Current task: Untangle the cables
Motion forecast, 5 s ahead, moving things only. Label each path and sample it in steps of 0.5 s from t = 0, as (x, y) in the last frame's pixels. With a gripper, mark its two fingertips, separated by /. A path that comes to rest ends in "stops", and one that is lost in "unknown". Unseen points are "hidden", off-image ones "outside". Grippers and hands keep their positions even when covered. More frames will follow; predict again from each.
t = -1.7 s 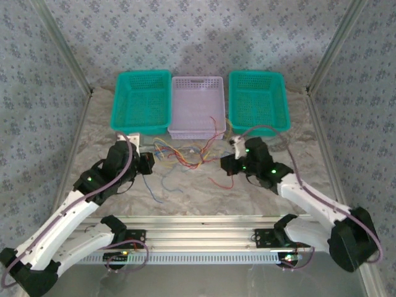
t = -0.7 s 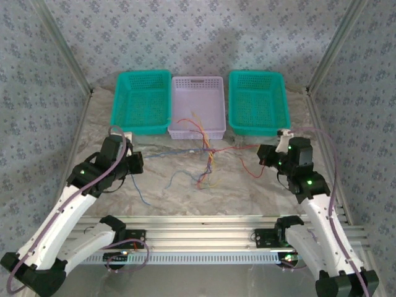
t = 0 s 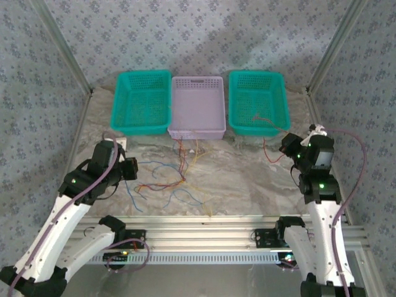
lilac plastic basket: (197, 108) (197, 108) (197, 108) (197, 108) (197, 108) (197, 108) (197, 108) (197, 108) (197, 108) (196, 112) (194, 129)
red cable: (272, 138) (266, 127) (259, 115) (254, 107) (253, 110) stops
red cable: (173, 170) (177, 170) (182, 170) (185, 170) (185, 170) (185, 170) (186, 166) (190, 159) (194, 151) (204, 154) (204, 159)
red cable: (170, 175) (174, 174) (179, 173) (183, 173) (183, 173) (183, 173) (184, 171) (187, 166) (190, 161) (210, 162) (214, 160)
blue cable: (149, 174) (155, 174) (161, 173) (166, 172) (166, 172) (166, 172) (165, 170) (165, 165) (164, 159) (163, 155) (165, 151)
blue cable: (173, 189) (175, 189) (178, 189) (179, 189) (179, 189) (179, 189) (181, 189) (182, 187) (182, 184) (198, 180) (212, 178)
yellow cable: (185, 166) (187, 165) (190, 164) (192, 163) (192, 163) (192, 163) (192, 163) (195, 164) (200, 164) (218, 161) (230, 162)
yellow cable: (191, 184) (194, 184) (197, 183) (199, 183) (199, 183) (199, 183) (198, 185) (195, 185) (191, 183) (204, 169) (210, 172)
robot's left gripper: (134, 164)/(135, 164) (149, 160)/(149, 160) (156, 160)/(157, 160) (156, 159)/(157, 159) (156, 159)/(157, 159) (156, 159)/(157, 159) (154, 157)/(154, 157) (152, 151)/(153, 151) (150, 150)/(150, 150) (143, 150)/(144, 150) (137, 145)/(138, 145)
robot's right gripper: (287, 136)/(288, 136) (280, 114)/(281, 115) (273, 101)/(274, 101) (265, 104)/(266, 105) (260, 106)/(266, 108) (244, 93)/(255, 97) (203, 166)/(212, 163) (194, 184)/(202, 179) (201, 174)/(201, 174) (230, 158)/(230, 158) (254, 159)/(254, 159)

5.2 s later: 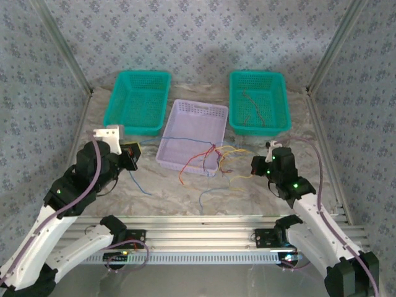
lilac plastic basket: (193, 137) (197, 134) (202, 134) (198, 136) (195, 137) (195, 137) (197, 136) stops
red cable: (202, 161) (198, 158) (197, 151) (197, 154) (199, 154) (201, 150) (203, 148) (205, 145) (206, 145) stops
red cable: (214, 159) (213, 155) (217, 152) (213, 155) (213, 157) (217, 155) (221, 152) stops
blue cable: (166, 149) (165, 145) (162, 144) (163, 144) (167, 143) (172, 142) (175, 141) (178, 138) (181, 137) stops
blue cable: (217, 177) (223, 173) (237, 171) (234, 172) (231, 172) (231, 170) (231, 169) (229, 167) (226, 166) (226, 164) (229, 160)
yellow cable: (235, 163) (239, 160) (256, 160) (246, 161) (238, 162) (239, 157) (241, 150) (242, 149) (244, 153) stops
yellow cable: (210, 174) (212, 165) (204, 161) (204, 162) (204, 162) (205, 160) (206, 157) (208, 155) stops
robot's left gripper: (138, 143)/(138, 143) (132, 140)/(132, 140) (121, 137)/(122, 137) (119, 138)/(120, 138) (135, 143)/(135, 143) (139, 143)/(140, 143) (142, 140)/(143, 140) (146, 139)/(147, 139) (151, 135)/(151, 135) stops
robot's right gripper: (254, 159)/(254, 159) (262, 157)/(262, 157) (276, 157)/(276, 157) (269, 162)/(269, 162) (256, 167)/(256, 167) (259, 154)/(260, 154) (263, 138)/(263, 138) (255, 154)/(262, 157) (241, 165)/(253, 166) (240, 163)/(255, 164) (229, 166)/(245, 166)

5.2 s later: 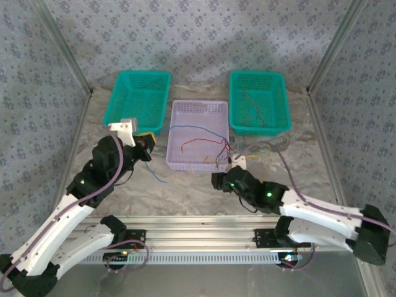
lilac plastic basket: (198, 135) (196, 131) (195, 126) (193, 120) (191, 115) stops
red cable: (209, 147) (209, 136) (209, 128) (206, 132) (204, 136) (205, 140) (206, 143) (207, 140) (217, 145) (226, 146) (242, 155)
red cable: (223, 152) (221, 145) (219, 140) (221, 140) (222, 141) (223, 143) (222, 146) (223, 143) (222, 140) (225, 140) (236, 149)
blue cable: (181, 138) (180, 136) (178, 135) (178, 136) (179, 138) (180, 143) (179, 158) (180, 162) (188, 165) (221, 176) (241, 183)
blue cable: (230, 158) (227, 154) (225, 151) (222, 149) (221, 148) (227, 150) (221, 156) (223, 151) (225, 149) (225, 152) (231, 152)
yellow cable: (244, 154) (242, 151) (239, 148) (239, 145) (239, 142) (239, 142) (237, 142) (240, 143) (241, 143) (237, 144) (234, 151)
yellow cable: (209, 156) (201, 151) (194, 148) (194, 153) (194, 159) (195, 165) (195, 165) (195, 165) (195, 165) (198, 166) (203, 169)
robot's left gripper: (152, 134)/(152, 134) (152, 134)/(152, 134) (152, 135)/(152, 135) (152, 135)/(153, 135) (155, 136)/(156, 136) (156, 141)/(157, 141) (158, 161)/(159, 161) (165, 168)/(165, 168) (169, 171)/(170, 171) (168, 169)/(178, 170) (170, 165)/(181, 166)
robot's right gripper: (215, 174)/(231, 172) (202, 176)/(216, 175) (194, 161)/(207, 162) (191, 148)/(204, 148) (206, 156)/(220, 153) (231, 149)/(244, 150) (222, 148)/(236, 147) (215, 142)/(228, 139) (223, 134)/(224, 134) (229, 133)/(230, 133) (242, 141)/(243, 141)

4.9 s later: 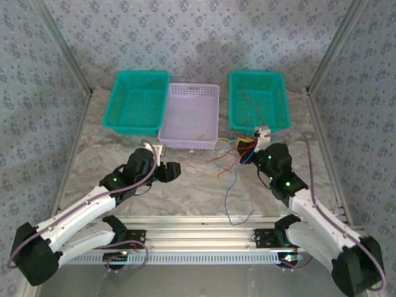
red cable: (238, 153) (255, 162) (260, 164) (237, 163) (223, 162) (219, 162) (218, 162) (227, 156) (241, 157) (251, 156) (240, 160)
red cable: (233, 148) (249, 155) (251, 158) (237, 159) (227, 160) (225, 160) (223, 160) (231, 156) (241, 153) (251, 154) (246, 157)
blue cable: (238, 181) (255, 194) (267, 196) (256, 188) (249, 183) (251, 180) (248, 179) (252, 171) (260, 161) (269, 161) (263, 162)
blue cable: (228, 153) (243, 151) (243, 146) (225, 155) (213, 159) (212, 160) (209, 161) (207, 158) (201, 152) (221, 158) (219, 166)
yellow cable: (234, 148) (233, 165) (236, 160) (230, 168) (225, 174) (223, 176) (222, 176) (224, 172) (229, 167) (234, 168) (230, 173)
yellow cable: (202, 168) (210, 175) (214, 178) (208, 193) (202, 201) (197, 203) (193, 205) (193, 203) (197, 199) (212, 188) (209, 192)
robot's left gripper: (170, 166)/(180, 166) (172, 163)/(182, 163) (174, 161)/(184, 161) (183, 149)/(193, 147) (196, 155)/(203, 153) (202, 160)/(207, 159) (206, 162)/(206, 162) (196, 159)/(196, 159) (172, 157)/(172, 157) (136, 145)/(136, 145) (154, 146)/(161, 145)
robot's right gripper: (238, 140)/(239, 139) (251, 150)/(252, 150) (261, 144)/(261, 143) (226, 156)/(226, 156) (213, 155)/(213, 155) (210, 154)/(210, 154) (209, 154)/(209, 154) (222, 151)/(222, 151) (239, 145)/(239, 145) (257, 146)/(258, 146) (240, 146)/(241, 146)

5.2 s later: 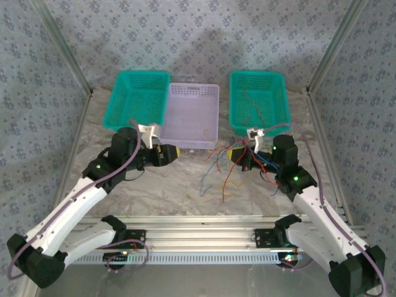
red cable: (235, 163) (230, 168) (227, 170) (227, 170) (229, 171) (228, 171) (225, 171) (223, 170) (212, 167) (171, 154) (130, 140)
red cable: (243, 158) (238, 161) (236, 163) (235, 163) (235, 162) (233, 162) (233, 162) (234, 162) (233, 163) (231, 164) (229, 165)
blue cable: (259, 161) (254, 163) (250, 164) (249, 164) (252, 165) (251, 164) (249, 164) (247, 164) (244, 164) (238, 167) (232, 170)
blue cable: (213, 170) (209, 173) (206, 175) (206, 175) (209, 176) (208, 175) (207, 175) (207, 174) (207, 174) (204, 173) (201, 173)
yellow cable: (205, 196) (198, 201) stops
robot's left gripper: (171, 151)/(179, 150) (194, 153)/(201, 154) (203, 160)/(206, 161) (199, 159)/(199, 159) (172, 144)/(172, 144) (197, 167)/(200, 168) (216, 185)/(222, 191) (217, 179)/(225, 186) (214, 176)/(214, 176) (169, 154)/(169, 154) (118, 136)/(118, 136)
robot's right gripper: (227, 152)/(228, 151) (216, 159)/(216, 159) (214, 160)/(214, 159) (214, 161)/(214, 161) (219, 160)/(219, 159) (216, 160)/(216, 159) (215, 155)/(216, 155) (212, 157)/(212, 157) (212, 157)/(212, 156) (214, 159)/(214, 158) (218, 161)/(218, 161)

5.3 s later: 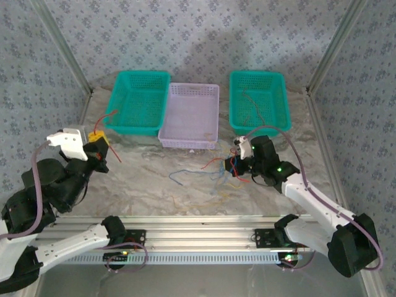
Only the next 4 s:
red cable: (105, 132) (117, 127) (128, 123) (139, 118) stops
red cable: (228, 165) (225, 170) (222, 175) (220, 179) (217, 176) stops
blue cable: (228, 171) (225, 174) (223, 177) (220, 179) (218, 178) (216, 176) (214, 175) stops
blue cable: (199, 173) (197, 176) (194, 179) (191, 182) (190, 182) (189, 182) stops
yellow cable: (226, 171) (223, 170) (220, 168) (218, 166) (216, 167) (216, 167) (216, 167) (217, 169) (218, 170)
robot's left gripper: (105, 132)/(105, 132) (110, 97)/(110, 97) (121, 97)/(121, 97) (124, 107)/(141, 101) (117, 104)/(137, 93) (162, 147)/(180, 145) (196, 153)/(212, 154) (210, 168)/(224, 169) (215, 175)/(223, 175)
robot's right gripper: (224, 163)/(224, 163) (217, 168)/(218, 167) (215, 172)/(215, 172) (211, 174)/(212, 174) (209, 172)/(210, 171) (208, 171)/(208, 171) (208, 170)/(208, 170) (210, 166)/(211, 166) (212, 165)/(213, 165)

